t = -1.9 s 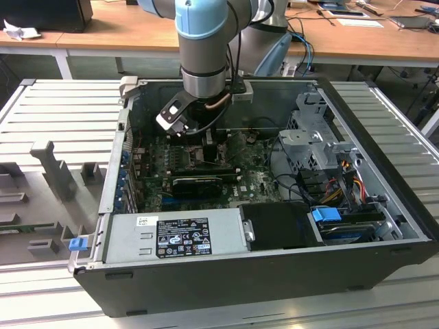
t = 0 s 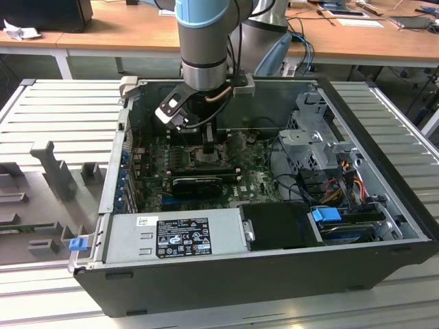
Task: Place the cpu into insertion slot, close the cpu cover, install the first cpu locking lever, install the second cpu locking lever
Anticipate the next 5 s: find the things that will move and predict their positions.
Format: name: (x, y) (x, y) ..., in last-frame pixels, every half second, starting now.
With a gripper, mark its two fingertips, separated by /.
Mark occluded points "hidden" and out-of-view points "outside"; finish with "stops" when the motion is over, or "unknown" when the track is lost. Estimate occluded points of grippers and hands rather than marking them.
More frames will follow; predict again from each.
gripper: (209, 153)/(209, 153) (209, 152)/(209, 152) (210, 151)/(210, 151) (212, 151)/(212, 151) (212, 151)/(212, 151) (215, 149)/(215, 149) (218, 148)/(218, 147) (218, 143)/(218, 143) (219, 140)/(219, 140) (222, 138)/(222, 138) (230, 138)/(230, 137)

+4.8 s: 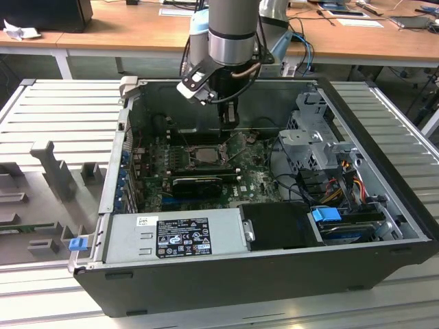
gripper: (226, 138)/(226, 137) (235, 137)/(235, 137) (243, 137)/(243, 137) (250, 137)/(250, 137) (255, 139)/(255, 138) (254, 145)/(254, 144) (250, 145)/(250, 145) (245, 145)/(245, 145) (241, 145)/(241, 145) (239, 145)/(239, 145) (237, 145)/(237, 145)

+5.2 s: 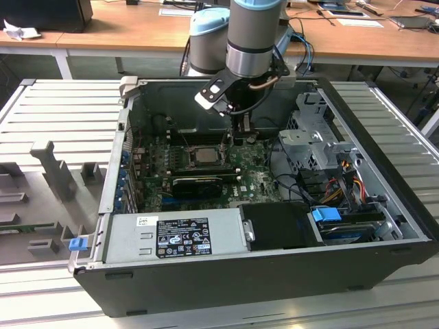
metal CPU socket cover: (226, 142) (225, 142) (224, 142) (222, 142) (207, 155) stops
gripper: (237, 145)/(237, 145) (235, 146)/(235, 145) (233, 146)/(233, 146) (231, 146)/(231, 146) (225, 147)/(225, 147) (219, 151)/(219, 151) (212, 151)/(212, 151) (209, 151)/(209, 151) (208, 151)/(208, 151) (208, 149)/(208, 148) (209, 140)/(209, 140)

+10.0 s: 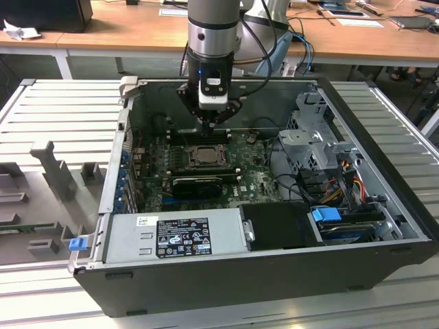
gripper: (208, 135)/(207, 135) (207, 135)/(207, 135) (207, 135)/(207, 135) (207, 135)/(207, 135) (207, 135)/(207, 135) (207, 135)/(207, 135) (207, 135)/(206, 135) (206, 135)/(206, 135) (202, 135)/(202, 135) (195, 135)/(195, 135) (192, 136)/(191, 136)

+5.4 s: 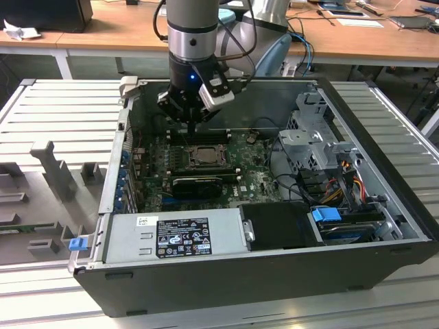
gripper: (192, 137)/(192, 137) (191, 137)/(191, 137) (190, 137)/(189, 137) (180, 138)/(180, 138) (173, 138)/(173, 138) (172, 135)/(172, 135) (173, 130)/(173, 130) (178, 130)/(178, 130) (180, 130)/(179, 130) stops

